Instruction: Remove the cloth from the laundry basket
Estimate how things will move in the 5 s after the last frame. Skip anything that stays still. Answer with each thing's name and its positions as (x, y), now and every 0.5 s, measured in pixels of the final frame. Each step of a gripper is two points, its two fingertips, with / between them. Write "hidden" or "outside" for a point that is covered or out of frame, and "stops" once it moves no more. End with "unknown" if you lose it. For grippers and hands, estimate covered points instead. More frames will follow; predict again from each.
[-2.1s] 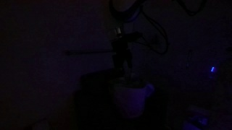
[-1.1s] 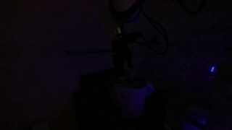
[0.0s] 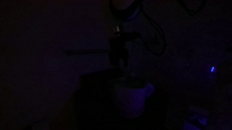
gripper: (127, 67)/(119, 72) (131, 33)/(122, 33) (142, 20)/(133, 18) (140, 20)/(130, 18) (130, 37)/(121, 36) (126, 55)/(118, 54) (121, 58)/(112, 56) (120, 59)/(112, 57) (125, 72)/(117, 72) (134, 79)/(126, 81) (144, 80)/(137, 85)

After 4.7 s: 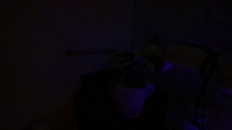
gripper: (138, 79)/(131, 83) (148, 81)/(142, 87) (144, 83)/(137, 88) (133, 82)/(126, 85) (128, 83)/(121, 84) (132, 84)/(125, 86) (138, 87)/(131, 90) (140, 88)/(134, 91) (138, 90)/(135, 92) (137, 91)/(136, 91) (134, 90)/(133, 91)

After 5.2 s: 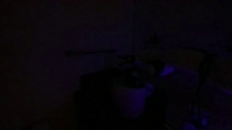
light cloth: (127, 82) (127, 80) (127, 77) (127, 73) (125, 72) (115, 70) (101, 65) (87, 63) (91, 70) (95, 78) (91, 87)
gripper: (133, 87)/(132, 88) (128, 78)/(127, 78) (123, 68)/(122, 68) (122, 59)/(121, 59) (121, 61)/(120, 61) (107, 56)/(105, 56) (95, 43)/(93, 43) (83, 36)/(81, 36) (88, 45)/(87, 45) (96, 61)/(95, 61) (87, 82)/(86, 82)

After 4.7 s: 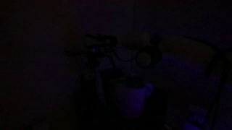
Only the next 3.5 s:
light cloth: (96, 82) (86, 92) (87, 98) (89, 104) (90, 109) stops
gripper: (94, 72)/(92, 72) (81, 87)/(80, 88) (69, 94)/(67, 95) (75, 102)/(73, 105) (88, 95)/(81, 100) (91, 82)/(82, 87) (91, 71)/(80, 74) (94, 69)/(83, 71)

